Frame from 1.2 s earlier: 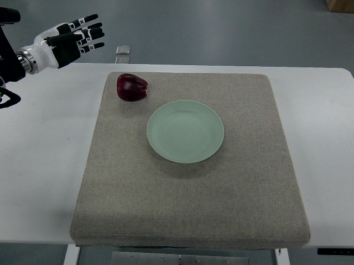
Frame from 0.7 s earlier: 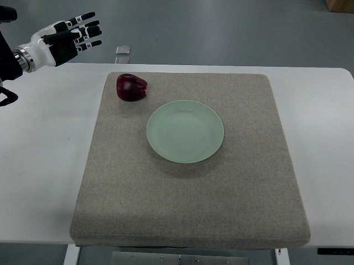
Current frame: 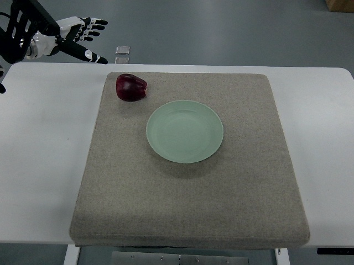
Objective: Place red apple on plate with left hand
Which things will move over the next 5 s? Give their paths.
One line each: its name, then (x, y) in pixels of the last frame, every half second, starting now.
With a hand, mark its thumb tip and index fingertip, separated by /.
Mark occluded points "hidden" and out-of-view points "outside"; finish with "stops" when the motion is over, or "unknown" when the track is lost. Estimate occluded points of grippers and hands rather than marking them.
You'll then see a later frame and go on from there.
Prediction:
dark red apple: (132, 87) (132, 87) (132, 88) (133, 88) (133, 89) (137, 85) (159, 90) (176, 106) (182, 121) (180, 126) (180, 128)
black and white robot hand: (107, 62)/(107, 23) (116, 92)/(128, 56) (126, 105)/(140, 71) (128, 107)/(143, 76) (131, 104)/(144, 76) (135, 99)/(147, 76) (155, 105)/(172, 81) (171, 122)/(191, 98) (176, 137)/(197, 114) (172, 139)/(198, 112) (165, 128)/(193, 91)

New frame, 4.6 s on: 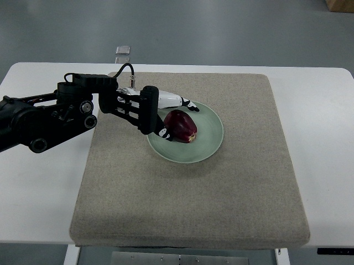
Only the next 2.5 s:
black and white robot hand: (171, 140)/(199, 110) (163, 126)/(191, 87) (145, 78)/(156, 41) (124, 35)/(120, 6) (110, 32)/(107, 12) (102, 34)/(103, 17)

